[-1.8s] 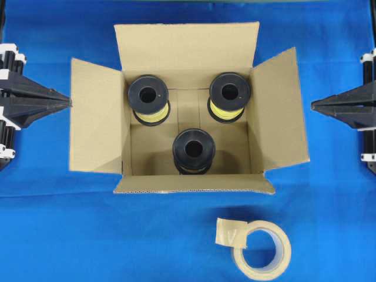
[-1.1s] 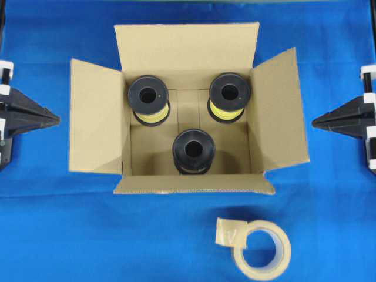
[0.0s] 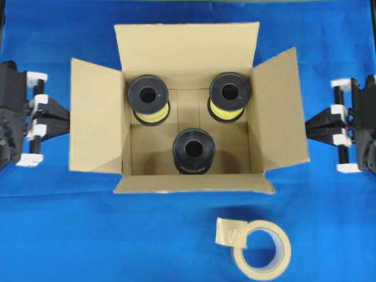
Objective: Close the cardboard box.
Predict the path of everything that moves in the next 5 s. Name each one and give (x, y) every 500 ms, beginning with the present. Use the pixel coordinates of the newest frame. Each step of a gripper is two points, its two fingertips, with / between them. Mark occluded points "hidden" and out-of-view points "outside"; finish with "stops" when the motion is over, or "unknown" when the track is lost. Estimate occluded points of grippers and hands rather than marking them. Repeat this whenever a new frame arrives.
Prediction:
cardboard box: (190, 110) (191, 109) (192, 108) (192, 108) (192, 106) (192, 103) (192, 103) (192, 103) (192, 103) (192, 103) (191, 100)
robot's left gripper: (83, 125)/(82, 128) (122, 110)/(123, 113) (165, 112)/(165, 114) (173, 112)/(174, 115) (208, 72)/(208, 74) (214, 69)/(214, 72) (210, 72)/(211, 74) (209, 73)/(209, 75) (208, 73)/(209, 75) (208, 74)/(209, 77) (207, 77)/(208, 79)
robot's right gripper: (295, 135)/(295, 130) (257, 127)/(257, 122) (223, 129)/(223, 125) (219, 130)/(219, 126) (219, 130)/(219, 126) (219, 130)/(219, 126) (221, 129)/(221, 124) (254, 155)/(253, 149) (268, 226)/(266, 221) (260, 214)/(258, 209) (248, 145)/(247, 140)

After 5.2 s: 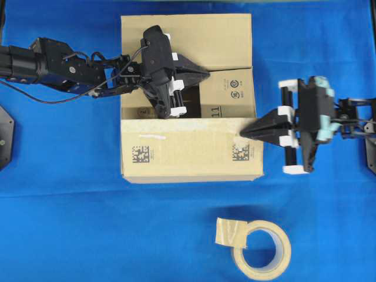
cardboard box: (190, 99) (190, 99) (190, 99) (190, 99) (190, 99) (190, 100) (190, 122) stops
robot's left gripper: (207, 77)/(208, 79) (207, 77)/(208, 80) (214, 62)/(215, 65) outside outside (196, 4)/(197, 7) (198, 55)/(198, 58) (185, 94)/(185, 96) (173, 105)/(174, 108) stops
robot's right gripper: (243, 136)/(243, 131) (238, 138)/(238, 133) (238, 137)/(238, 133) (238, 137)/(238, 133) (238, 137)/(238, 133) (238, 137)/(238, 133) (238, 137)/(238, 133) (237, 137)/(238, 133) (238, 134)/(238, 130) (238, 117)/(239, 113) (239, 117)/(239, 113)

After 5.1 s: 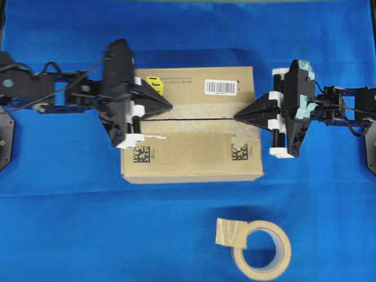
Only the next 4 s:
robot's left gripper: (171, 106)/(171, 109) (145, 110)/(145, 112) (145, 118)/(145, 121) stops

